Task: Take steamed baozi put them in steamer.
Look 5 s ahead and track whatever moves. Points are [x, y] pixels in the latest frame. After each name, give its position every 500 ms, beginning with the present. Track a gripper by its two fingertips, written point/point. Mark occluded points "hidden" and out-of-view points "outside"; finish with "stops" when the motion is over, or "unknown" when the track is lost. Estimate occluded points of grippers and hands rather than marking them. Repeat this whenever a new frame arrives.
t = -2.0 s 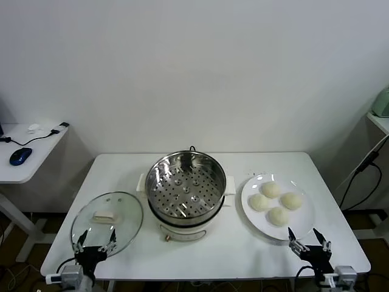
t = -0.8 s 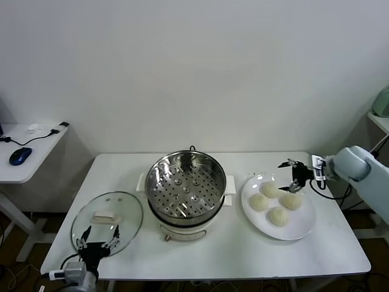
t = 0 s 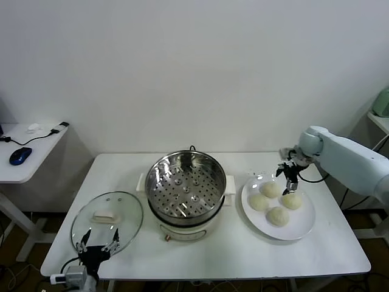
white baozi: [270, 189] [269, 189] [268, 188] [253, 169] [216, 142] [190, 163] [189, 173] [187, 173] stops
robot's left gripper: [91, 230]/[117, 229] [92, 231]/[118, 230] [92, 233]/[119, 231] [93, 231]/[120, 230] [99, 229]/[126, 228] [101, 230]/[127, 229] [102, 229]/[128, 229] [104, 229]/[130, 229] [101, 227]/[128, 227] stops
robot's right gripper: [277, 178]/[282, 196] [272, 180]/[274, 197] [271, 181]/[273, 195] [258, 154]/[261, 166] [190, 143]/[204, 154] [182, 164]/[197, 168] [180, 170]/[196, 174] [181, 158]/[202, 166] [241, 145]/[256, 162] [261, 180]/[268, 200] [263, 190]/[266, 210]

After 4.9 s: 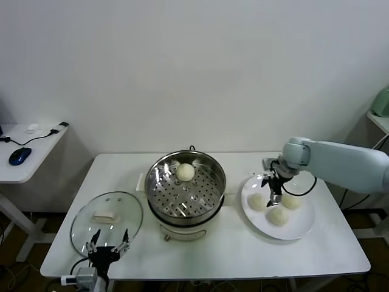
white baozi: [259, 202] [259, 201] [250, 191] [215, 157] [185, 167] [170, 182] [167, 186] stops
robot's left gripper: [100, 229]/[127, 229] [101, 229]/[127, 229] [101, 228]/[128, 228] [104, 223]/[130, 223] [108, 223]/[134, 223] [109, 225]/[135, 225] [110, 225]/[136, 225] [110, 224]/[136, 225] [105, 225]/[131, 224] stops
robot's right gripper: [263, 189]/[267, 209] [260, 194]/[262, 211] [258, 178]/[260, 193] [211, 144]/[212, 161] [178, 166]/[179, 184] [171, 178]/[171, 195] [170, 172]/[172, 194] [224, 155]/[231, 176] [276, 182]/[284, 204] [280, 202]/[287, 223] [277, 206]/[282, 226]

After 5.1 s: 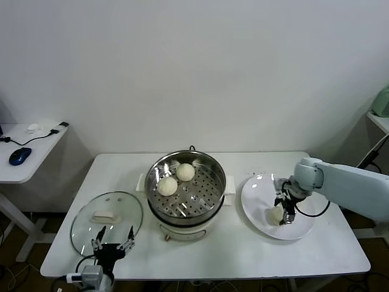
white baozi: [278, 216] [272, 206] [246, 174] [196, 172] [187, 196] [182, 206] stops
robot's right gripper: [277, 207]/[282, 225] [271, 199]/[276, 216] [233, 151]/[244, 168] [180, 178]/[200, 186] [175, 201]/[196, 204] [171, 205]/[196, 208] [194, 172]/[217, 181] [268, 157]/[283, 177] [295, 181]/[304, 201] [291, 190]/[298, 209] [290, 192]/[295, 208]

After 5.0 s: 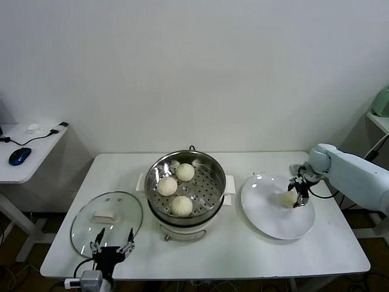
white baozi: [291, 199] [281, 178] [228, 167] [205, 176] [203, 187] stops
robot's left gripper: [105, 228]/[132, 228] [107, 225]/[134, 225] [111, 220]/[138, 220] [113, 219]/[140, 220] [113, 219]/[140, 220] [113, 219]/[140, 220] [107, 213]/[134, 213] [100, 207]/[128, 206] [94, 203]/[122, 205] [81, 202]/[109, 207] [89, 209]/[104, 220]
robot's right gripper: [290, 192]/[295, 208] [278, 167]/[283, 183] [224, 149]/[226, 168] [205, 173]/[206, 191] [206, 179]/[207, 198] [197, 167]/[198, 189] [202, 108]/[193, 129] [266, 112]/[248, 126] [296, 170]/[276, 177] [296, 212]/[274, 215] [295, 216]/[272, 218]

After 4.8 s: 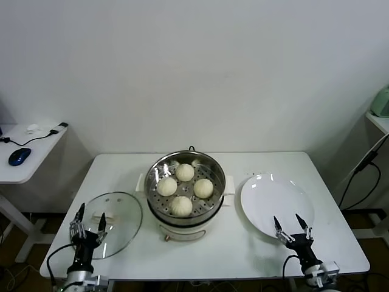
glass lid with white handle: [107, 224] [107, 224] [107, 224] [107, 224] [105, 224] [97, 217] [100, 203] [133, 190] [165, 178] [186, 180] [187, 183]
robot's left gripper: [84, 203]/[104, 212] [94, 214]/[104, 225] [92, 207]/[100, 219] [96, 203]/[102, 214] [100, 207]/[102, 211] [93, 203]/[94, 204] [75, 179]/[76, 180] [107, 160]/[108, 162] [155, 156]/[156, 158] [181, 159]/[181, 161] [183, 163]/[183, 165]
robot's right gripper: [295, 216]/[273, 218] [295, 216]/[272, 218] [294, 220]/[272, 222] [294, 223]/[272, 225] [294, 223]/[271, 225] [295, 224]/[272, 226] [300, 220]/[276, 222] [300, 219]/[276, 222] [303, 220]/[279, 222] [306, 221]/[282, 223] [309, 222]/[284, 223]

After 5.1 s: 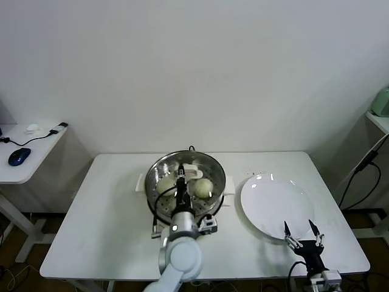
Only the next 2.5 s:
robot's left gripper: [182, 164]/[182, 165] [178, 164]/[179, 167] [177, 161]/[180, 174] [158, 154]/[176, 170] [113, 176]/[141, 182] [101, 202]/[128, 203]

